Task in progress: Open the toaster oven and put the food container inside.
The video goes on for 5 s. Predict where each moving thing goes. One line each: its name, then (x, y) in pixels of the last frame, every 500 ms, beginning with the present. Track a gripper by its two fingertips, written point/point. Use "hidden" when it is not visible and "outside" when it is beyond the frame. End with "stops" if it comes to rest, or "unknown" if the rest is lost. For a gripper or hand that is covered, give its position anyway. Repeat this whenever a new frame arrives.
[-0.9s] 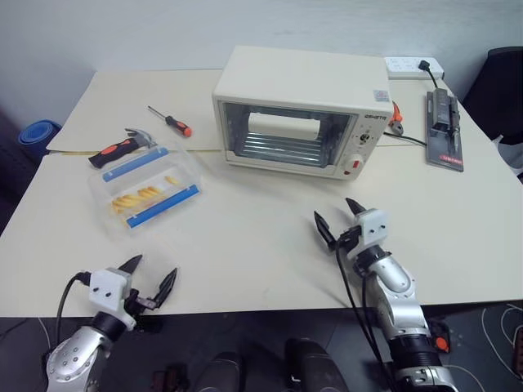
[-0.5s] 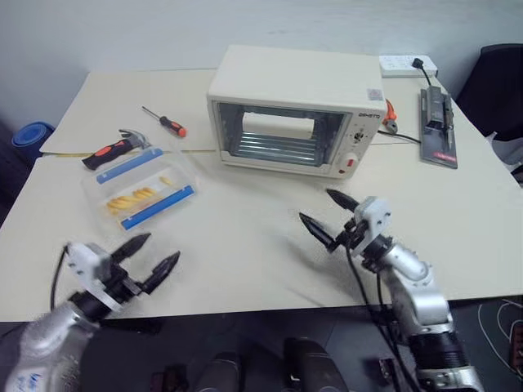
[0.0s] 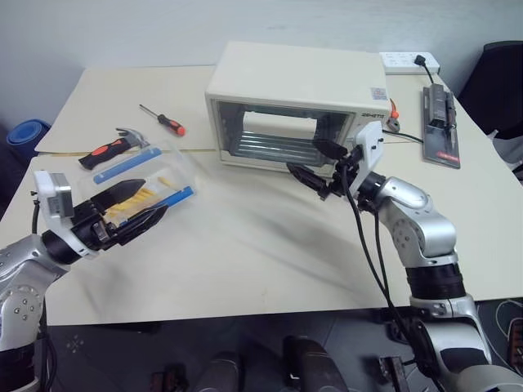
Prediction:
glass toaster oven door: (280, 136) (274, 154) (271, 168) (271, 179) (271, 190) (275, 194) (269, 194) (269, 195) (275, 196) (270, 195) (277, 196)
clear food container with blue clips: (137, 185) (133, 187) (133, 187) (136, 185) (140, 184) (146, 182) (137, 185) (125, 184) (215, 186) (262, 180) (275, 179)
left gripper: (145, 180)/(168, 205) (152, 161)/(173, 182) (151, 160)/(169, 172) (125, 190)/(148, 198) (99, 220)/(127, 225) (54, 238)/(84, 235) (99, 211)/(104, 215) (88, 199)/(87, 207) (171, 180)/(167, 187) (224, 159)/(221, 165) (210, 209)/(209, 212)
right gripper: (312, 141)/(286, 164) (302, 168)/(280, 200) (303, 181)/(283, 218) (318, 177)/(297, 214) (334, 173)/(311, 211) (326, 173)/(304, 213) (322, 178)/(301, 219) (326, 185)/(304, 224) (347, 197)/(323, 233) (352, 201)/(324, 235) (302, 230)/(295, 241)

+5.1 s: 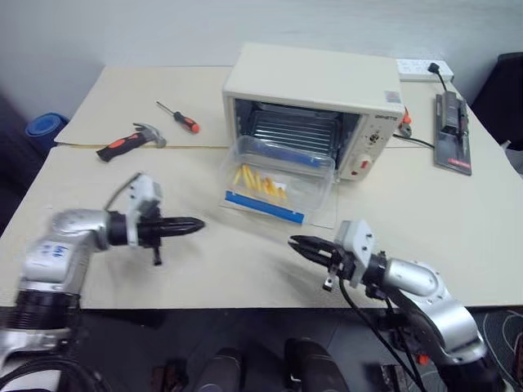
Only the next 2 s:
glass toaster oven door: (279, 196) (267, 194) (268, 183) (268, 170) (275, 140)
clear food container with blue clips: (276, 180) (277, 141) (275, 136) stops
left gripper: (204, 222)/(203, 225) (247, 167)/(248, 170) (222, 169)/(226, 184) (189, 177)/(199, 206) (169, 180)/(183, 213)
right gripper: (290, 237)/(288, 243) (300, 172)/(298, 176) (306, 170)/(304, 174) (314, 174)/(312, 177) (333, 149)/(330, 152)

